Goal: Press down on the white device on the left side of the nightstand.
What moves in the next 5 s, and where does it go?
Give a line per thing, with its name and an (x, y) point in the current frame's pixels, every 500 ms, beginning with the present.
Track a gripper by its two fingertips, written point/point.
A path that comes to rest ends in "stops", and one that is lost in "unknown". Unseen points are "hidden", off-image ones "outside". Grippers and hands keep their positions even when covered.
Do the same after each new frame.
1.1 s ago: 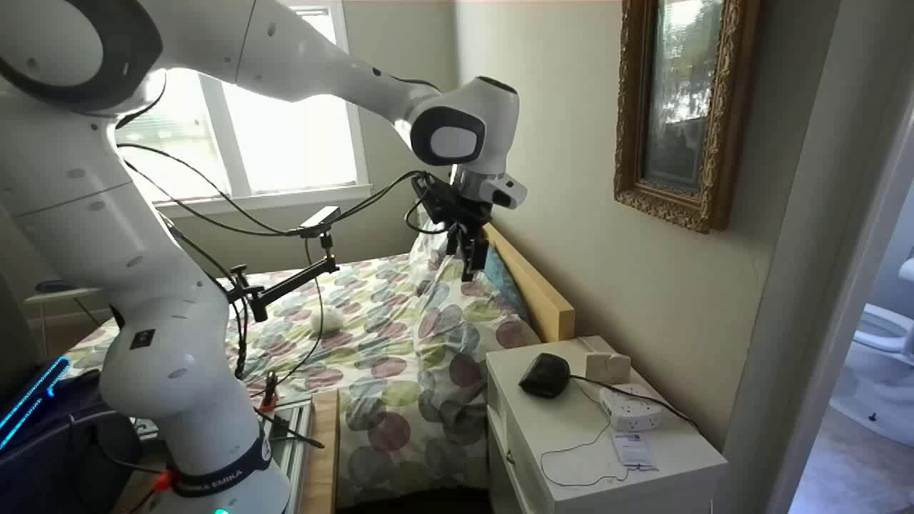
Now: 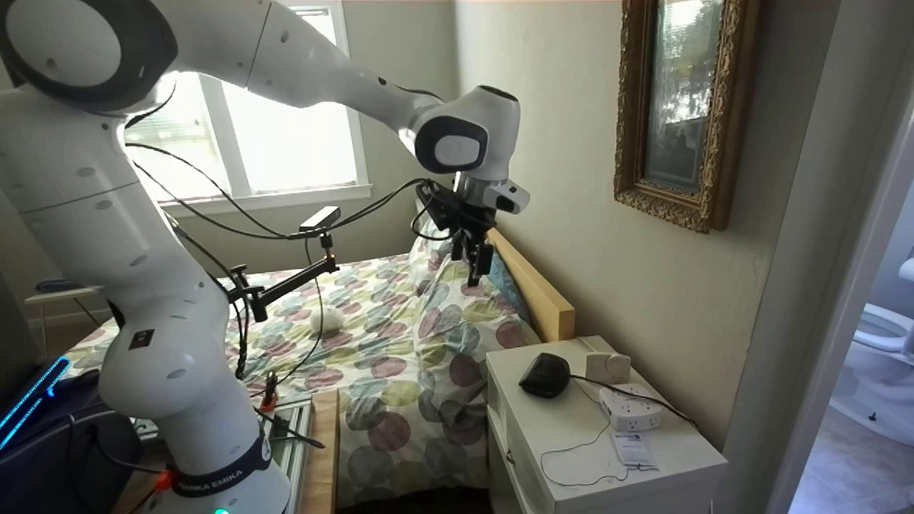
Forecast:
gripper: (473, 286)/(458, 263) (506, 309)/(492, 288) (534, 328)/(523, 309) (553, 348)/(545, 331) (569, 358)/(562, 341) (571, 357)/(564, 340) (577, 358)/(570, 342) (590, 362)/(582, 345) (601, 367)/(593, 349) (602, 370)/(597, 352) (595, 366)/(593, 349)

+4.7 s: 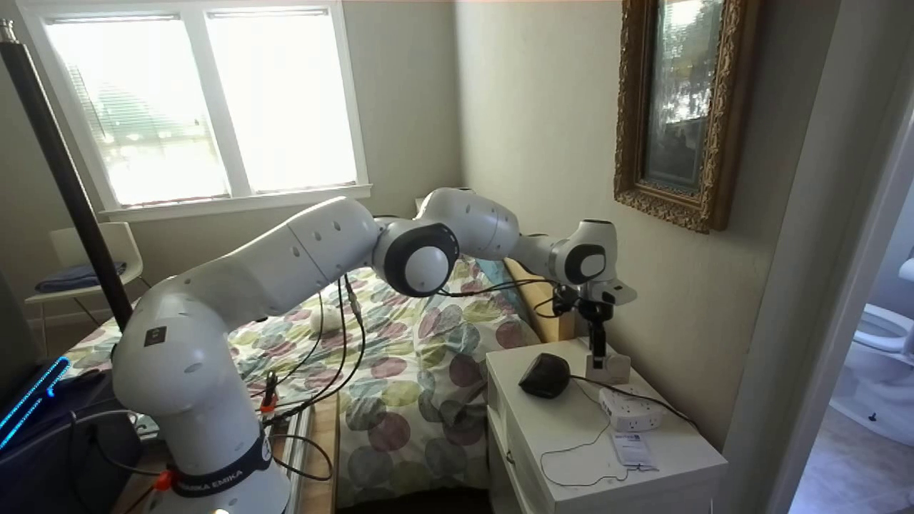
gripper: (599, 368)/(595, 351) (593, 367)/(593, 349) (593, 372)/(594, 352) (591, 372)/(592, 355) (592, 370)/(593, 353) (595, 371)/(595, 353) (596, 368)/(596, 356) (597, 365)/(596, 354) (602, 363)/(597, 344) (616, 346)/(608, 331) (617, 320)/(608, 309)

